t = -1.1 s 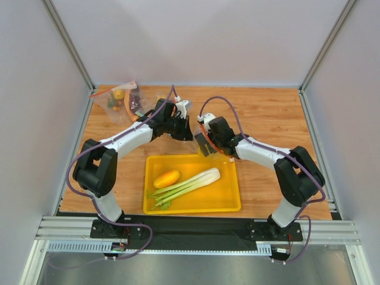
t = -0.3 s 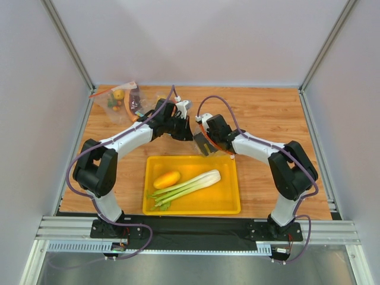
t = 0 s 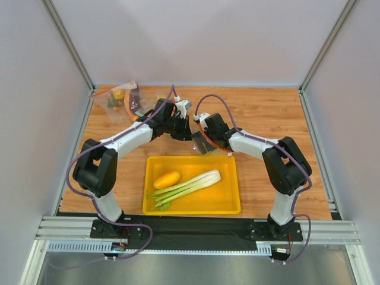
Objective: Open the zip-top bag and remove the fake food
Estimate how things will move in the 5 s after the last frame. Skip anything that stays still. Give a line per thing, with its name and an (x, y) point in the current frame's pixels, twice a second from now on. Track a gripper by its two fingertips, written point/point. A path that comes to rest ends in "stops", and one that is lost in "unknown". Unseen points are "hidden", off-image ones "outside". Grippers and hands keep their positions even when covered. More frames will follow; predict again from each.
clear zip-top bag with orange zipper: (210, 141) (211, 141) (215, 139) (217, 139) (218, 137) (215, 135) (216, 134) (217, 134) (217, 134) (216, 131) (216, 129)
yellow fake mango: (209, 147) (212, 146) (219, 143) (224, 133) (229, 118) (232, 123) (218, 166) (220, 197) (219, 205) stops
robot's left gripper: (193, 139)/(193, 139) (194, 139)/(194, 139) (194, 138)/(194, 138) (194, 139)/(194, 139) (193, 139)/(193, 139) (192, 140)/(192, 140) (192, 139)/(192, 139) (192, 139)/(192, 139) (192, 139)/(192, 139) (187, 137)/(194, 139) (169, 129)/(185, 131)
robot's right gripper: (201, 150)/(212, 143) (204, 151)/(214, 145) (211, 135)/(223, 131) (215, 126)/(227, 123) (222, 113)/(235, 110) (224, 121)/(238, 116) (210, 161)/(221, 155) (211, 191)/(222, 185) (211, 196)/(229, 186) (215, 162)/(235, 155) (236, 131)/(258, 131)

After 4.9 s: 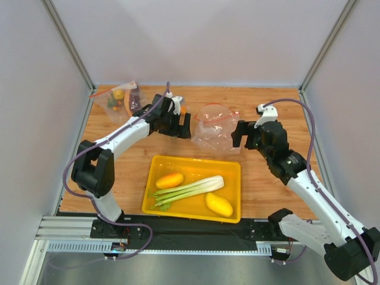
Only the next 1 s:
robot's left gripper: (174, 133)/(190, 136) (127, 101)/(147, 100) (116, 99)/(138, 99)
robot's right gripper: (232, 134)/(254, 133) (257, 123)/(277, 127) (261, 120)/(282, 125)

